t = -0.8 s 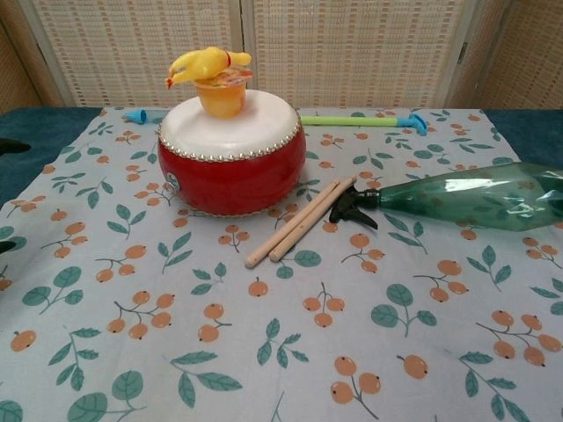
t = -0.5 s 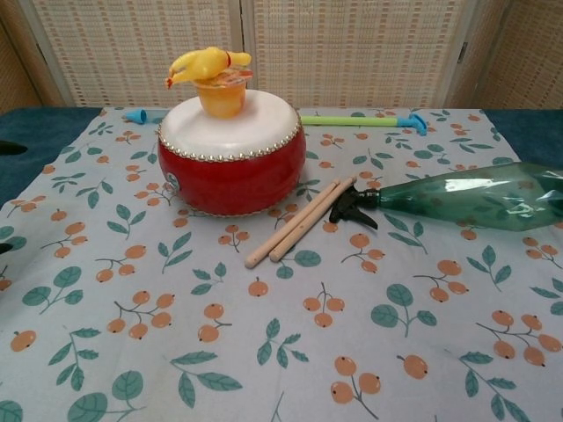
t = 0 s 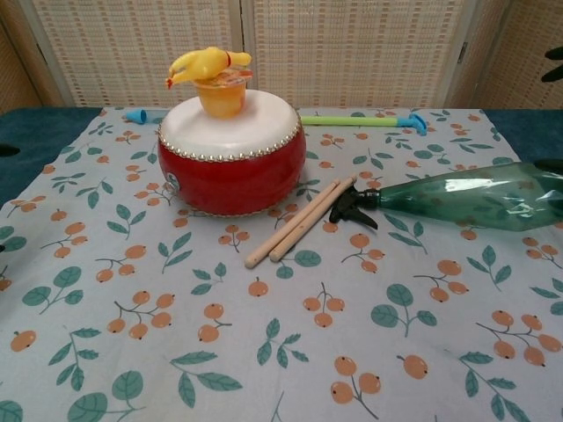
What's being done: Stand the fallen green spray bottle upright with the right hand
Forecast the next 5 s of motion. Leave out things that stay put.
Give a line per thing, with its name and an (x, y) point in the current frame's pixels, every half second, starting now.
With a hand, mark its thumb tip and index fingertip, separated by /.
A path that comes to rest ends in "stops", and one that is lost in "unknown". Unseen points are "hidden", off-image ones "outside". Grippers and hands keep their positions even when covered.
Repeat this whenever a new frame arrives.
green spray bottle: (472, 198) (472, 198) (472, 198) (472, 198) (472, 198) (472, 199) (470, 189) (484, 161) (484, 121) (458, 122) (440, 139)
left robot hand: (4, 248)/(19, 150) (1, 244)/(16, 144) (0, 239)/(12, 139) (0, 238)/(11, 139) (0, 240)/(14, 141) (0, 241)/(14, 141) (1, 245)/(17, 145) (11, 257)/(31, 156) (16, 259)/(36, 160) stops
right robot hand: (535, 164)/(542, 79) (469, 173)/(469, 108) (420, 191)/(410, 137) (403, 212)/(388, 163) (394, 215)/(394, 179) (390, 211)/(400, 183) (394, 189)/(407, 162) (423, 139)/(442, 113) (449, 77)/(466, 37) (477, 48)/(505, 21) (448, 69)/(476, 40)

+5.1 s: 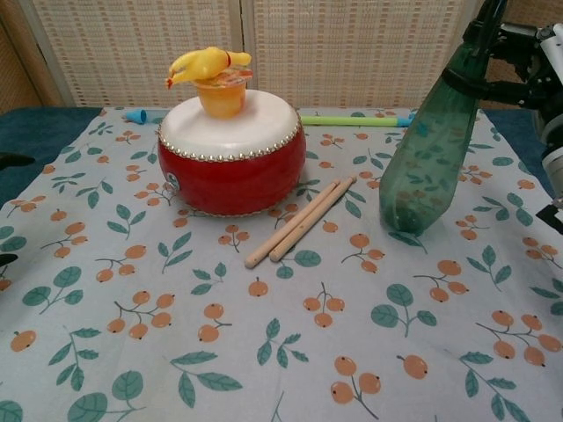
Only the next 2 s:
green spray bottle: (436, 142) (433, 149) stops
right robot hand: (442, 73)/(471, 44) (435, 84)/(459, 51) (423, 96)/(445, 56) (414, 129)/(421, 71) (467, 171)/(465, 89)

